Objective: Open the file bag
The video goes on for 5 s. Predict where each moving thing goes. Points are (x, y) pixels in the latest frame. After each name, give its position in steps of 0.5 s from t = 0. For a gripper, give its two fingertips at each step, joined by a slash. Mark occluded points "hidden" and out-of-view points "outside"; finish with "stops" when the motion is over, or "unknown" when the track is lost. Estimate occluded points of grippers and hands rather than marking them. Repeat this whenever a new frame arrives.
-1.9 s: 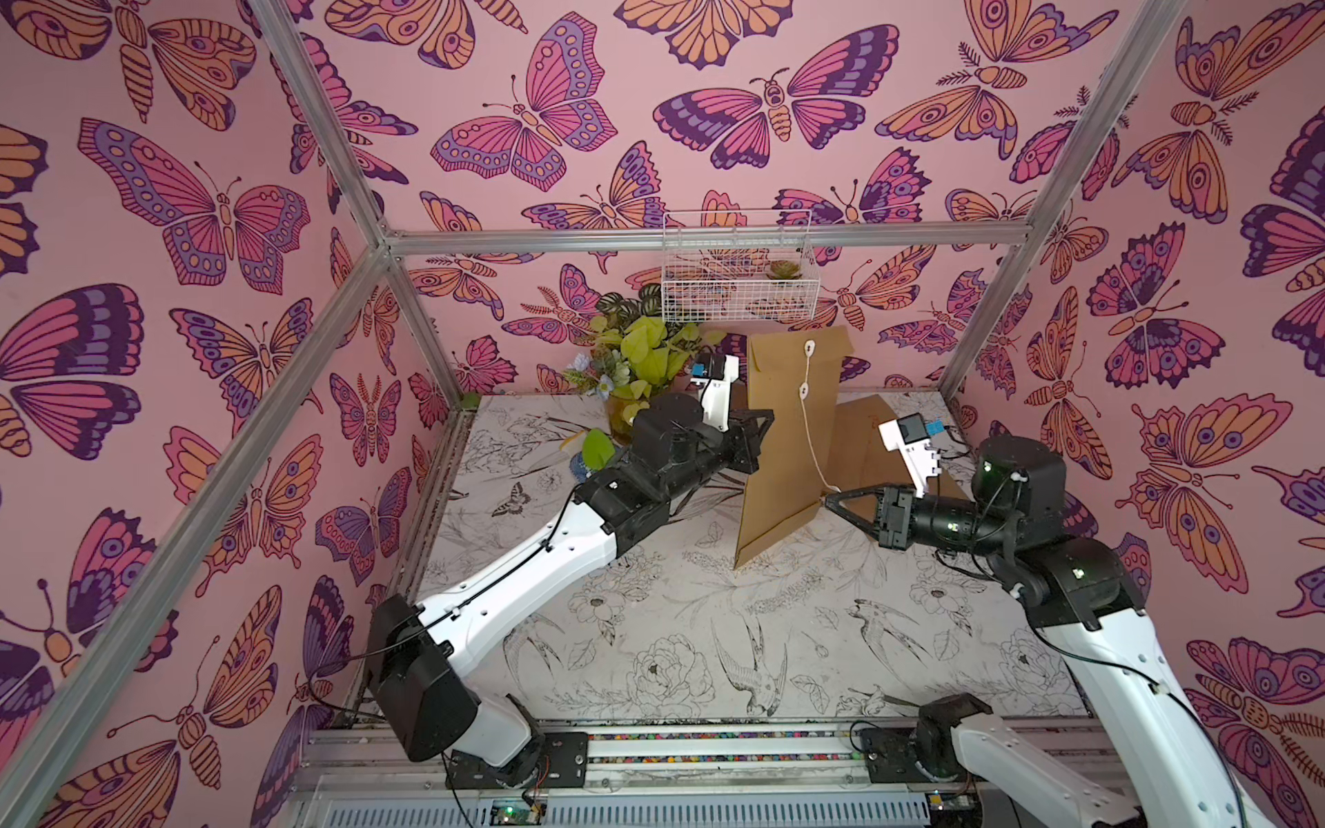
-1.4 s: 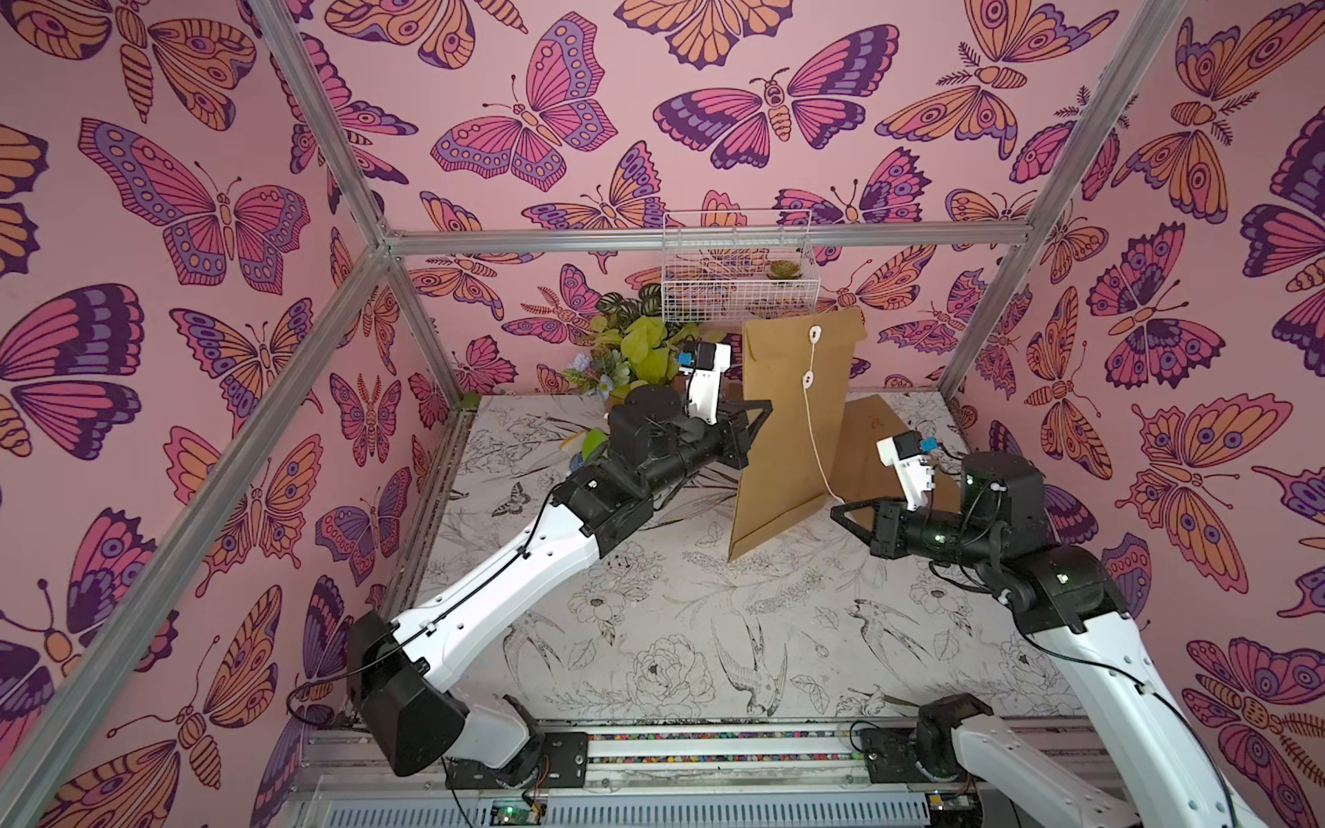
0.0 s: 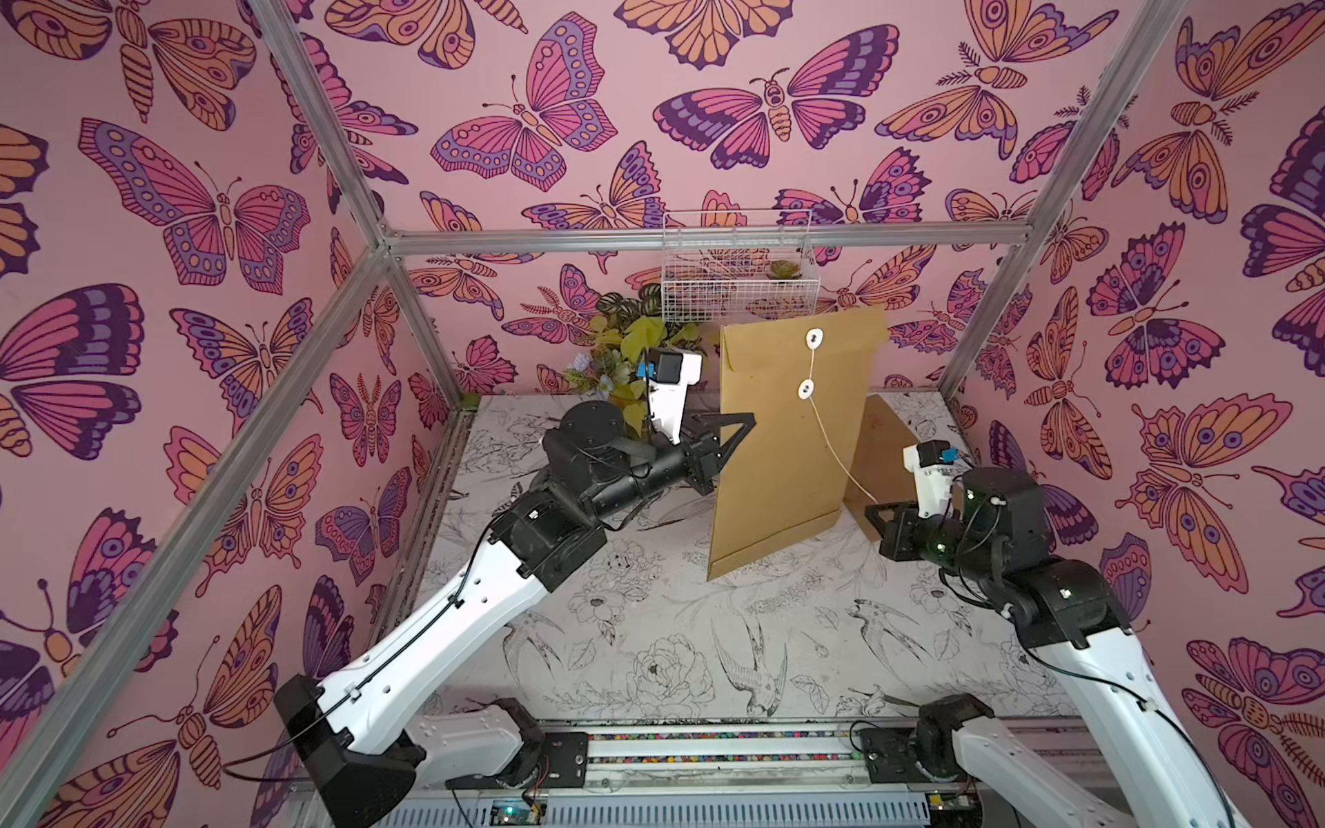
brown paper file bag: (791, 441) (770, 478) (752, 491) (746, 498) (739, 511) (728, 524) (718, 534) (717, 550) (726, 555) (740, 556) (752, 540)
robot's left gripper: (752, 418)/(753, 419) (744, 450)/(745, 451) (729, 463)/(730, 463) (725, 469)/(726, 469) (721, 482)/(722, 483) (718, 500)/(719, 501) (702, 504)/(703, 505) (693, 522)/(694, 523) (707, 522)/(708, 523) (722, 530)/(722, 531) (720, 521)/(720, 522)
robot's right gripper: (867, 510)/(868, 510) (874, 506)/(875, 506) (884, 501)/(885, 501) (895, 499)/(896, 500) (912, 492)/(913, 492) (926, 469)/(927, 469) (953, 435)/(954, 435) (946, 405)/(947, 405) (909, 373)/(910, 373) (877, 334)/(881, 336) (853, 412)/(882, 427)

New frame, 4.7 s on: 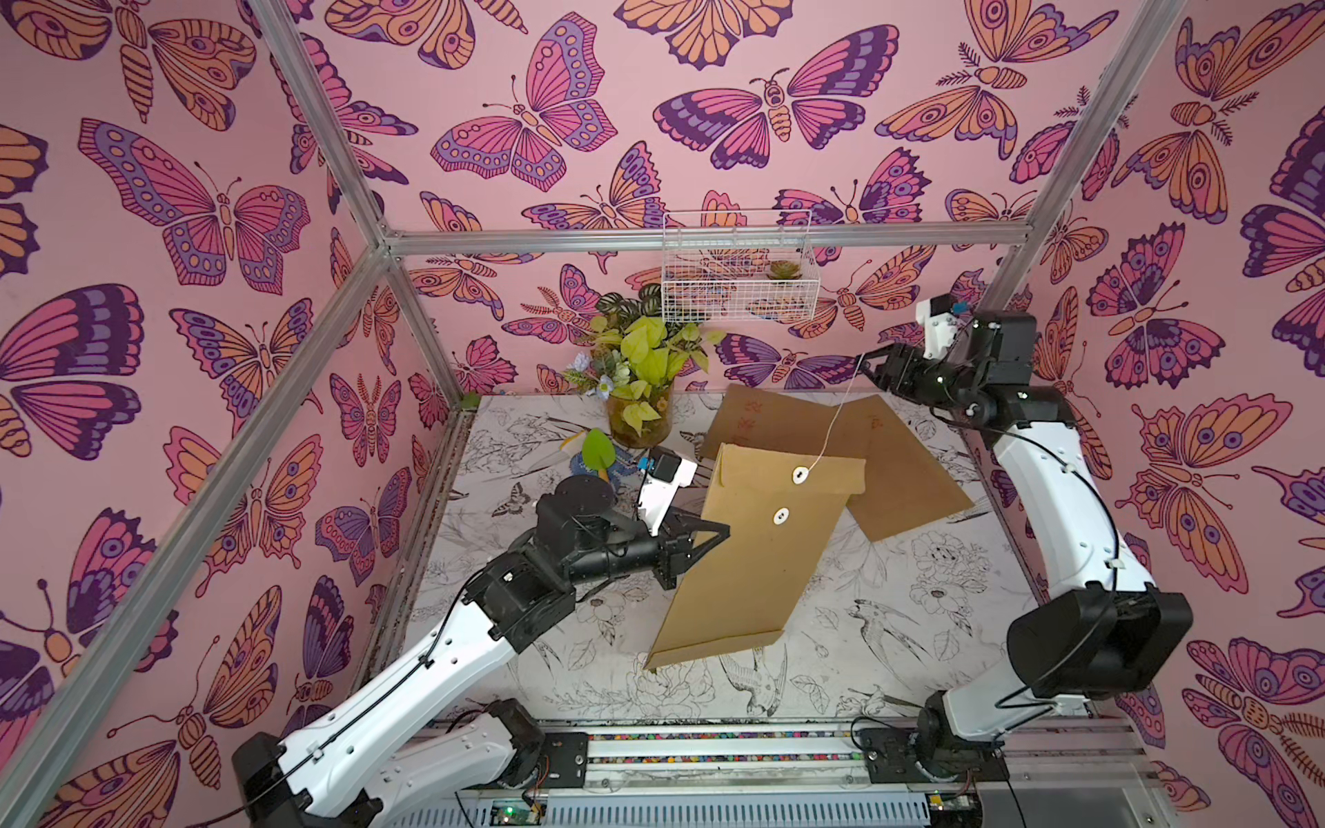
brown paper file bag: (749, 555) (749, 511) (741, 439) (758, 456) (754, 457) (755, 464) (760, 473) (762, 469) (762, 473) (762, 476) (770, 463)
robot's left gripper: (727, 529)/(728, 529) (703, 498)/(704, 498) (700, 420)/(701, 420) (716, 436)/(717, 437) (716, 440)/(716, 441) (713, 445)/(714, 446) (711, 450)/(712, 451) (712, 453)/(713, 453) (711, 457)/(712, 458) stops
robot's right gripper: (856, 361)/(876, 370) (874, 432)/(902, 450) (875, 424)/(895, 423) (857, 414)/(869, 407) (855, 394)/(862, 390) (861, 377)/(864, 374) (871, 363)/(866, 349) (865, 360)/(859, 346) (849, 375)/(846, 366) (856, 378)/(854, 368) (856, 382)/(856, 381)

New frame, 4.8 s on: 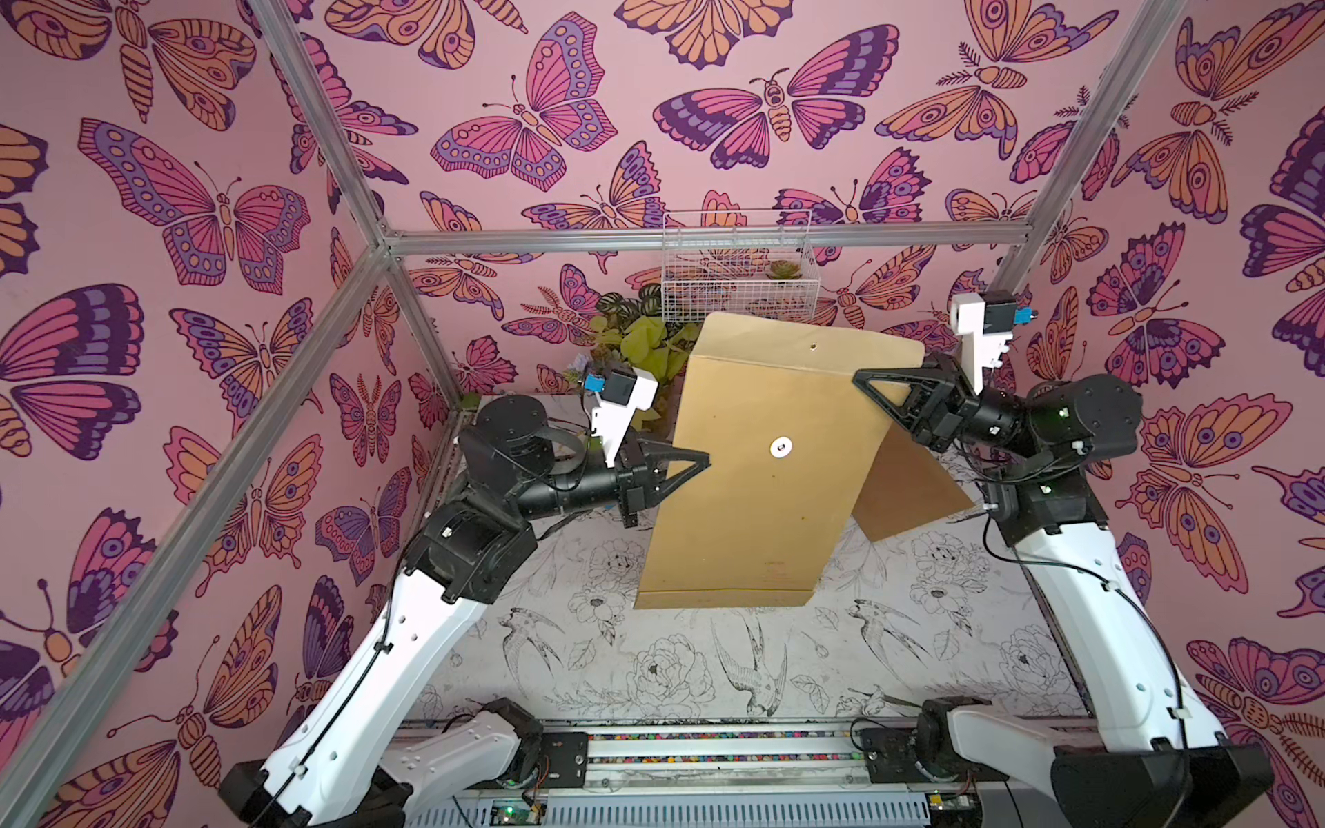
brown paper file bag: (766, 468) (774, 458) (754, 473) (691, 541) (654, 593) (626, 584) (567, 587) (564, 595) stops
green trowel with orange handle: hidden hidden (600, 464) (600, 464) (599, 463) (588, 461) (573, 457) stops
blue gardening glove: (604, 470) (604, 470) (604, 470) (604, 470) (603, 469) (592, 463) (576, 457) stops
robot's left gripper: (708, 457)/(708, 458) (674, 445)/(697, 465) (564, 487)/(625, 496) (522, 515)/(589, 520) (562, 544)/(623, 546) (564, 549)/(624, 550) (559, 550)/(619, 550) (561, 551)/(621, 550) (562, 555)/(621, 547) (610, 547)/(663, 539) (721, 483)/(769, 487)
robot's right gripper: (857, 375)/(857, 371) (855, 393)/(855, 392) (735, 456)/(736, 455) (705, 445)/(706, 444) (711, 510)/(712, 510) (657, 493)/(658, 493) (609, 501)/(610, 501) (616, 516)/(618, 516) (619, 521)/(652, 513) (708, 510)/(755, 505) (842, 488)/(874, 507)

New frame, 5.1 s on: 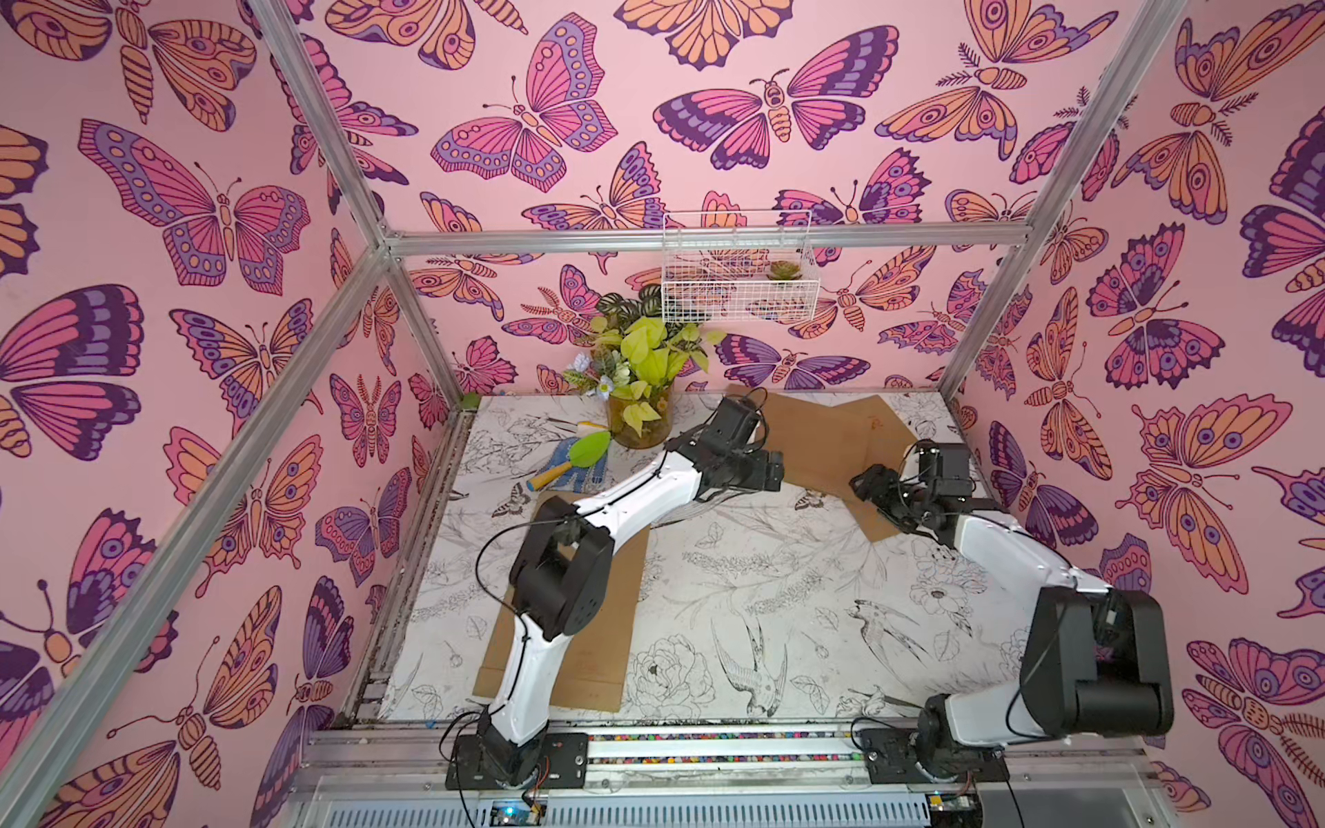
brown paper file bag: (789, 441) (789, 441) (791, 441) (793, 441) (793, 437) (797, 441) (820, 460) (832, 468) (838, 464) (827, 459) (816, 453)
robot's left gripper: (742, 469)/(786, 473) (758, 455)/(795, 455) (752, 455)/(787, 451) (755, 459)/(789, 454) (756, 460)/(789, 456) (748, 441)/(787, 441) (719, 456)/(767, 468) (766, 496)/(811, 537) (781, 499)/(810, 530) (788, 505)/(800, 518) (754, 496)/(755, 497)
robot's right gripper: (852, 481)/(879, 504) (850, 477)/(867, 502) (848, 473)/(862, 497) (843, 470)/(854, 493) (841, 471)/(842, 474) (851, 476)/(852, 477) (864, 495)/(865, 496) (859, 494)/(860, 495) (859, 493)/(860, 494) (851, 482)/(854, 488) (888, 447)/(909, 468)

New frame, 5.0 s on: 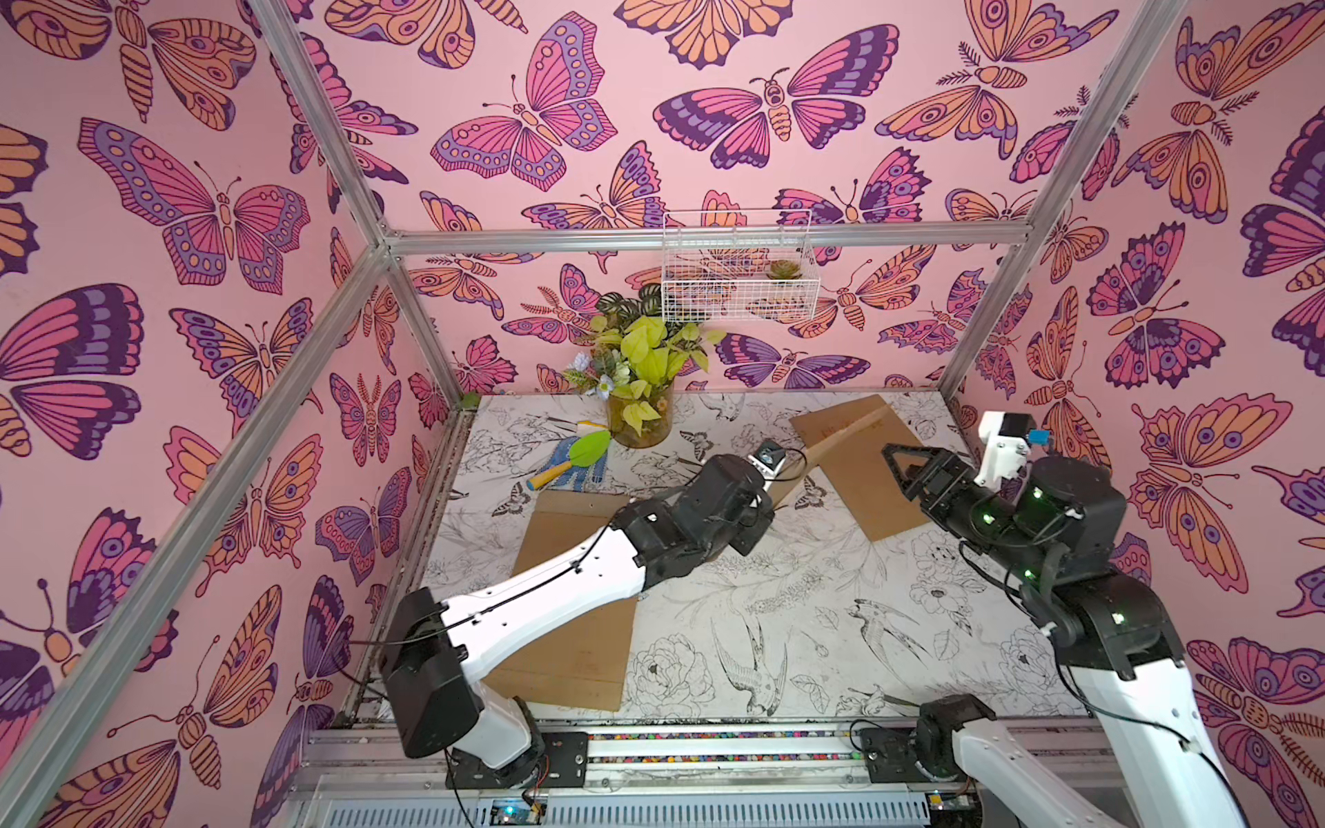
brown paper file bag: (816, 453) (748, 383) (706, 302) (681, 259) (680, 263) (682, 276) (701, 326) (732, 400) (762, 474) (771, 518) (774, 565)
robot's left gripper: (754, 496)/(755, 497) (698, 433)/(699, 433) (684, 381)/(685, 382) (675, 360)/(675, 360) (676, 358)/(676, 358) (676, 360)/(677, 360) (595, 430)/(645, 421) (564, 506)/(622, 502) (613, 477)/(671, 492) (639, 469)/(692, 508) (682, 485)/(718, 542)
robot's right gripper: (888, 447)/(909, 468) (853, 448)/(879, 466) (807, 422)/(811, 439) (779, 419)/(771, 427) (788, 406)/(775, 411) (786, 399)/(784, 399) (835, 410)/(835, 410) (845, 434)/(846, 434) (826, 490)/(827, 489) (843, 517)/(844, 515) (882, 580)/(882, 578)

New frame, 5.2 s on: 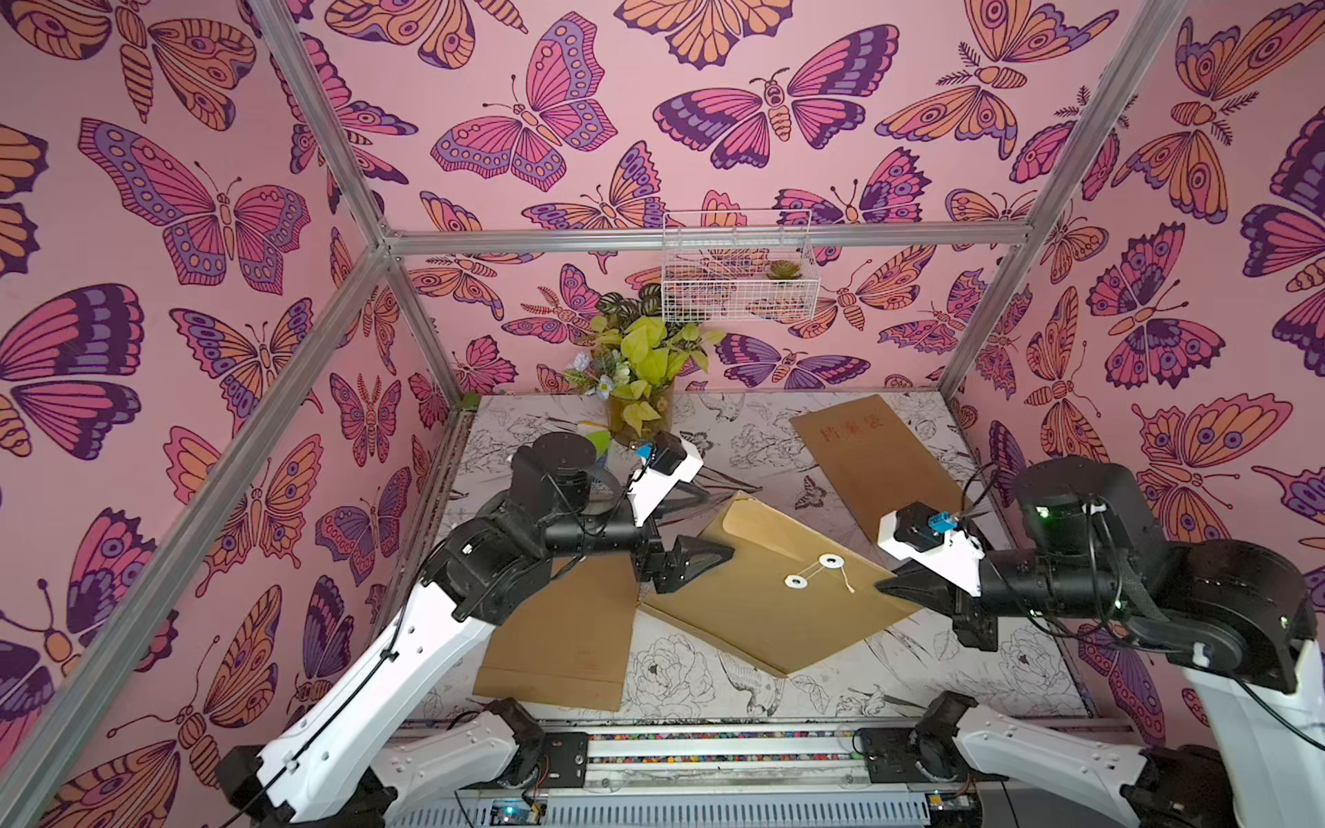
brown paper file bag: (774, 584) (774, 584) (770, 571) (704, 546) (705, 555) (716, 556) (722, 557) (720, 559) (719, 560) (723, 562) (730, 564)
robot's left gripper: (710, 500)/(732, 552) (741, 543)/(745, 560) (741, 549)/(742, 550) (716, 523)/(716, 523) (724, 525)/(725, 526) (733, 524)/(734, 525) (739, 532)/(740, 533) (738, 533)/(739, 534) (733, 534)/(734, 535) stops
robot's right gripper: (877, 587)/(877, 585) (883, 580)/(883, 578) (877, 559)/(879, 553) (857, 522)/(886, 504) (811, 517)/(827, 512) (801, 515)/(814, 512) (800, 514)/(806, 510) (802, 513)/(804, 511) (802, 512)/(803, 511) (817, 515)/(817, 515) (837, 493)/(838, 493)

